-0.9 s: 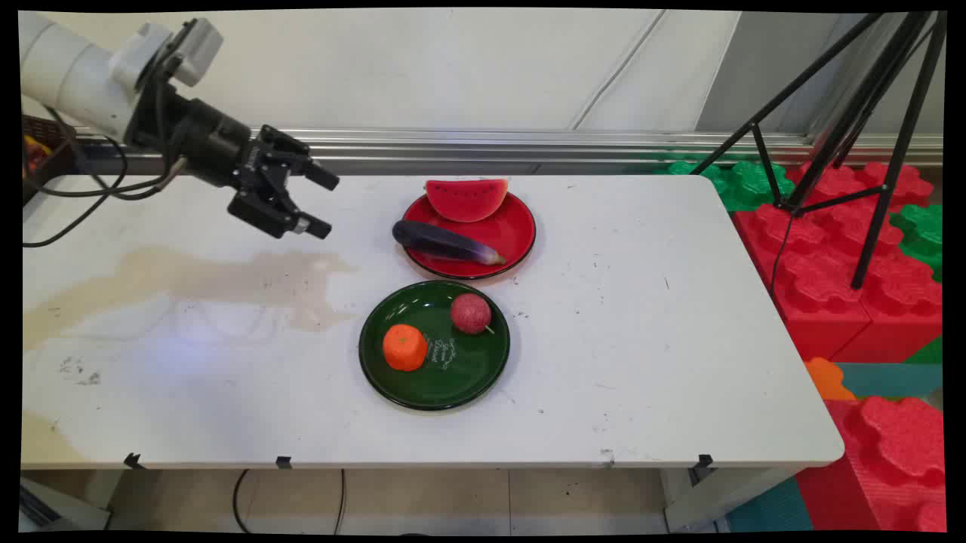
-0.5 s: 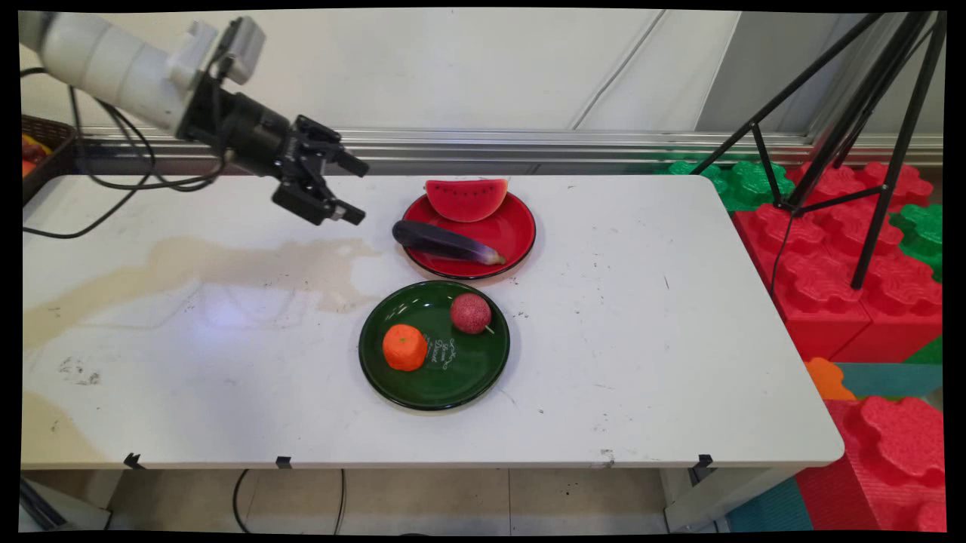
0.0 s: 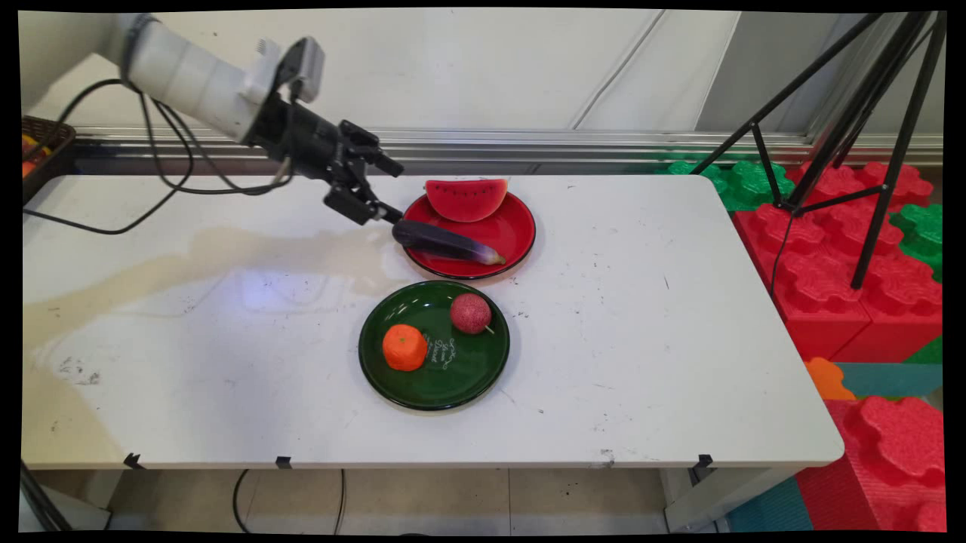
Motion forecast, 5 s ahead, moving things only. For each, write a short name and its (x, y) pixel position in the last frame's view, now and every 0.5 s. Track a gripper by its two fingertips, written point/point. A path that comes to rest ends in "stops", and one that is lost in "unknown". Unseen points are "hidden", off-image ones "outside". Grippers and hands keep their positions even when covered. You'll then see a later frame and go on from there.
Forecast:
purple eggplant: (445, 243) (445, 243) (445, 243) (445, 243) (445, 243) (446, 242) (447, 241) (446, 234) (439, 221) (423, 212) (388, 215)
black two-finger gripper: (398, 219)/(400, 172) (421, 227)/(424, 180) (425, 239)/(435, 195) (429, 251)/(444, 209) (432, 255)/(449, 215) (436, 252)/(448, 224) (438, 250)/(447, 228) (435, 242)/(443, 219) (426, 229)/(433, 206) (408, 219)/(414, 197) (373, 222)/(379, 200)

